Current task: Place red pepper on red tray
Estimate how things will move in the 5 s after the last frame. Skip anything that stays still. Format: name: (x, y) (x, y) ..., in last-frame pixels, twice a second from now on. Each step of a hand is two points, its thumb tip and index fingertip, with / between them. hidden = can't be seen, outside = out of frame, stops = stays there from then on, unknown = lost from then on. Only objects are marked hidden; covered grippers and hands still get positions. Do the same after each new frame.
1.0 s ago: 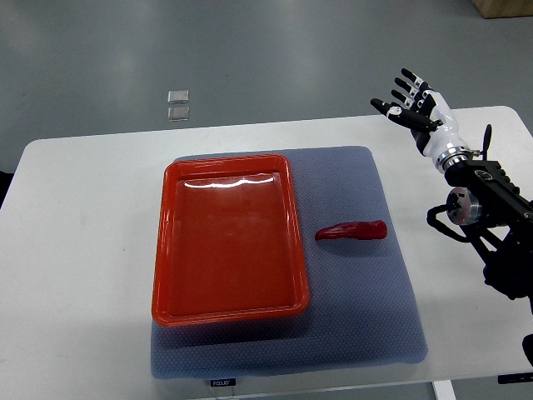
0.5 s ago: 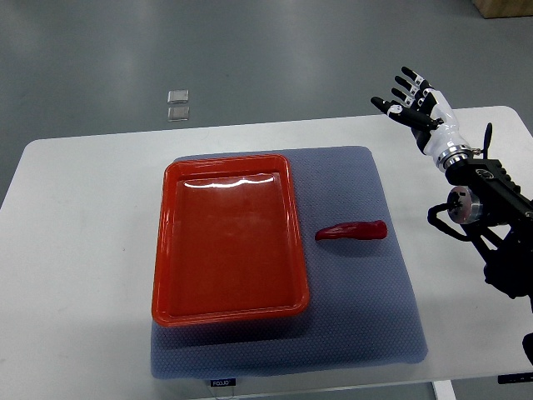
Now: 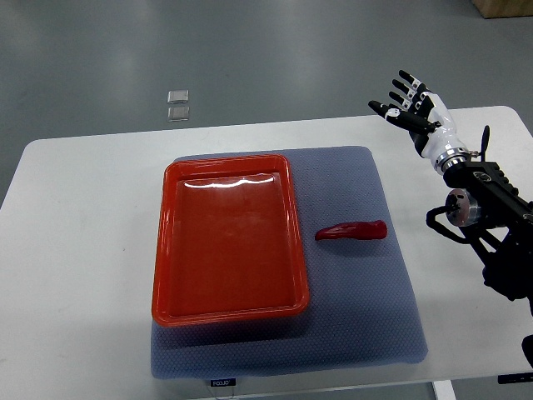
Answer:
red pepper: (354, 231) (354, 231) (354, 231) (354, 231) (354, 231) (354, 231) (354, 231) (357, 231) (361, 231) (326, 228) (262, 223)
five-fingered robot hand: (371, 103)/(401, 72) (372, 100)/(403, 69) (372, 101)/(404, 69) (368, 106)/(394, 68) (359, 149)/(358, 89) (372, 220)/(337, 166) (364, 237)/(328, 197) (364, 240)/(333, 212) (366, 239)/(343, 223) (330, 236)/(311, 224) (268, 229)/(249, 218)

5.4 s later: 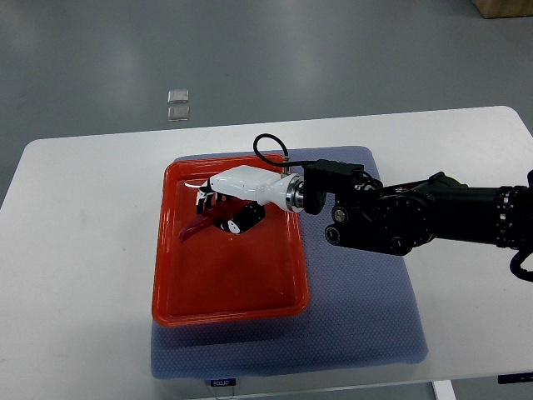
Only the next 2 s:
red pepper: (209, 218) (217, 238) (224, 246) stops
five-fingered robot hand: (217, 224)/(198, 212) (237, 213)/(215, 182) (277, 171)/(262, 123) (323, 118)/(335, 74) (331, 116)/(350, 78)

